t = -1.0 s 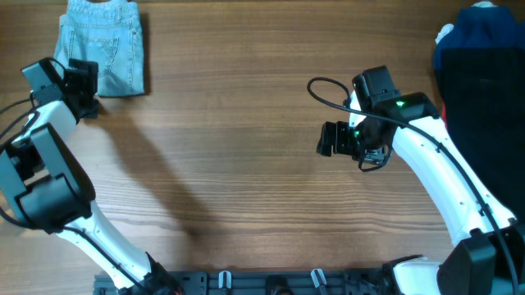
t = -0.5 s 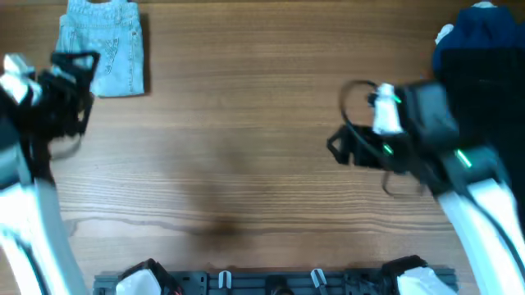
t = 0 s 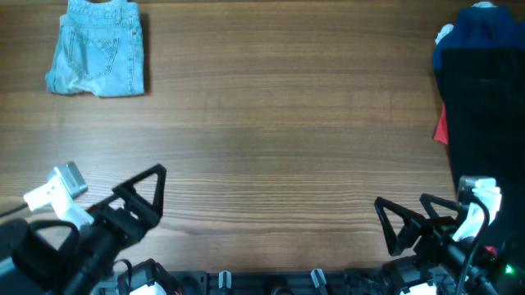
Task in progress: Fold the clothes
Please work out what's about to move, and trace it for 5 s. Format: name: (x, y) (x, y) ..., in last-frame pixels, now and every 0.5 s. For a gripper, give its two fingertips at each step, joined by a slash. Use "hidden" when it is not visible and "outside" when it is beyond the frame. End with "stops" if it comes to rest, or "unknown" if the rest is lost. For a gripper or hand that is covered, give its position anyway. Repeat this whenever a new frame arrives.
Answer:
robot's left gripper: (135, 186)/(162, 166) (137, 190)/(165, 171) (137, 190)/(165, 171) (137, 189)/(165, 171) (137, 189)/(165, 171) (137, 189)/(165, 171) (137, 189)/(165, 171) (149, 167)/(190, 181) (162, 146)/(198, 158) (139, 156)/(176, 152) (139, 157)/(179, 156)
robot's right gripper: (378, 200)/(419, 196) (380, 200)/(422, 198) (389, 184)/(433, 186) (358, 156)/(396, 149) (371, 152)/(415, 148) stops

